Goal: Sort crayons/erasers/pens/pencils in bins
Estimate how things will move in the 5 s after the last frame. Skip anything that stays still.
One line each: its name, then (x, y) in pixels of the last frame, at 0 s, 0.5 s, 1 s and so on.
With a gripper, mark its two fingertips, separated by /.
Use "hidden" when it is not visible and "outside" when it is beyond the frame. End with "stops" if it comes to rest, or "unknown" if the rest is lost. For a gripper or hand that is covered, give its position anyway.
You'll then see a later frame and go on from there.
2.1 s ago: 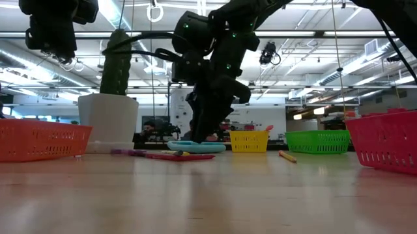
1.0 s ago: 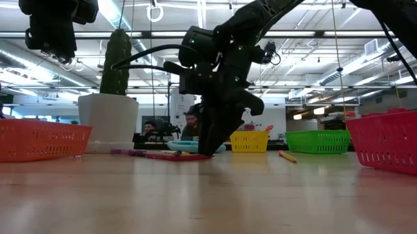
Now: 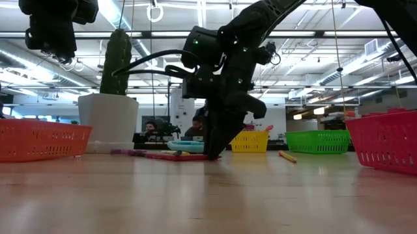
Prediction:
red crayon: (199, 158) (217, 148) (235, 138) hidden hidden hidden hidden hidden hidden hidden hidden
robot's left gripper: (73, 57)/(75, 52) (73, 57)/(75, 52) (75, 57)/(77, 49) (75, 56)/(77, 48) (74, 56)/(76, 48) (68, 53)/(69, 44) (69, 54)/(71, 45) (76, 56)/(79, 48) (79, 67)/(82, 61) (101, 52)/(103, 44) (108, 47)/(111, 39)
robot's right gripper: (213, 162)/(208, 161) (211, 161)/(210, 160) (238, 150)/(237, 151) (256, 104)/(255, 106) (350, 71)/(347, 73) outside outside outside outside (376, 71)/(374, 78) (279, 88)/(287, 92)

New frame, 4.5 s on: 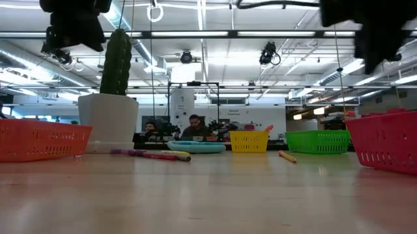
yellow pencil with pink eraser: (287, 157) (287, 157) (287, 157) (287, 157) (287, 157) (290, 157) (309, 156) (302, 156) (294, 150) (287, 144) (272, 122)
robot's left gripper: (101, 52)/(103, 44) (108, 47)/(111, 39) (99, 50)/(101, 41) (99, 40)/(101, 31) (96, 38)/(97, 29) (92, 36)/(94, 27) (92, 36)/(94, 27) (92, 36)/(93, 28) (84, 32)/(85, 24) (79, 29)/(79, 20) (79, 29)/(80, 20)
robot's right gripper: (376, 71)/(374, 78) (279, 88)/(287, 92) (259, 123)/(269, 126) (278, 138)/(288, 139) (275, 146)/(284, 147) (278, 150)/(284, 151) (277, 151)/(286, 152) (277, 151)/(284, 151) (283, 162)/(289, 161) (282, 159)/(285, 159) (251, 128)/(253, 128)

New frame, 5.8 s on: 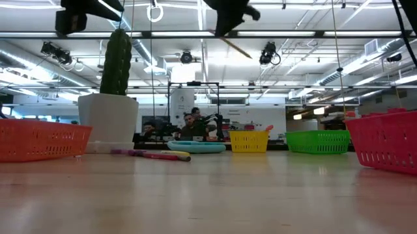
yellow pencil with pink eraser: (230, 44) (227, 53) (239, 94) (236, 108) (235, 121) (239, 125) (241, 128) (241, 128) (243, 132) (244, 138) (244, 138)
robot's left gripper: (120, 20)/(123, 11) (124, 22)/(127, 14) (123, 23)/(126, 16) (118, 29)/(122, 22) (115, 33)/(119, 27) (115, 33)/(119, 27) (115, 32)/(119, 26) (120, 25)/(124, 18) (118, 24)/(123, 16) (117, 23)/(121, 14) (126, 11)/(130, 1)
robot's right gripper: (216, 39)/(218, 39) (212, 47)/(212, 47) (230, 89)/(229, 89) (216, 100)/(215, 99) (225, 114)/(224, 113) (229, 119)/(228, 118) (232, 123)/(231, 122) (233, 123)/(232, 122) (235, 125)/(231, 122) (221, 107)/(219, 106) (188, 66)/(193, 74)

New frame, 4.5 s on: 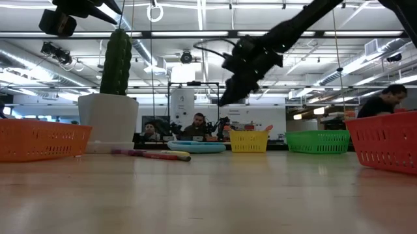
yellow pen: (175, 154) (175, 154) (175, 154) (175, 154) (177, 154) (183, 154) (188, 155) (195, 149) (218, 115) (263, 102) (312, 108)
robot's left gripper: (117, 23)/(121, 14) (126, 11)/(130, 1) outside outside outside outside outside outside outside outside outside
robot's right gripper: (221, 107)/(219, 106) (188, 66)/(193, 74) (158, 88)/(168, 98) (171, 137)/(184, 140) (172, 141)/(185, 144) (176, 156)/(188, 157) (187, 158)/(191, 159) (192, 151)/(195, 152) (210, 121)/(213, 121) (260, 97)/(262, 97) (312, 108)/(314, 107)

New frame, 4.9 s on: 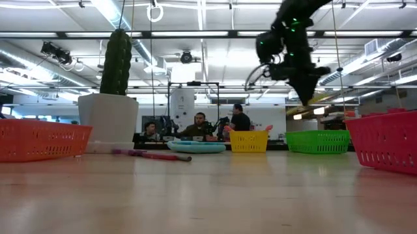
yellow pen: (309, 105) (323, 121) (316, 124) hidden hidden hidden hidden hidden hidden hidden hidden
robot's right gripper: (303, 104)/(305, 104) (323, 121)/(324, 121) (313, 125)/(316, 125) (312, 125)/(315, 125) (295, 122)/(300, 124) (241, 86)/(246, 89) (179, 75)/(186, 80) (168, 122)/(177, 125) (176, 150)/(187, 151) (185, 161)/(195, 161) (191, 165)/(195, 165)

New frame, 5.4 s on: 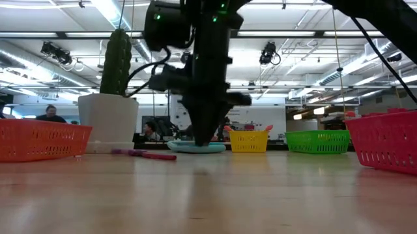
robot's right gripper: (199, 147)/(202, 147) (237, 88)/(239, 89) (351, 53)/(353, 54) outside outside outside outside (256, 51)/(260, 60) (171, 85)/(177, 91) (157, 133)/(165, 136) (169, 140)/(177, 141)

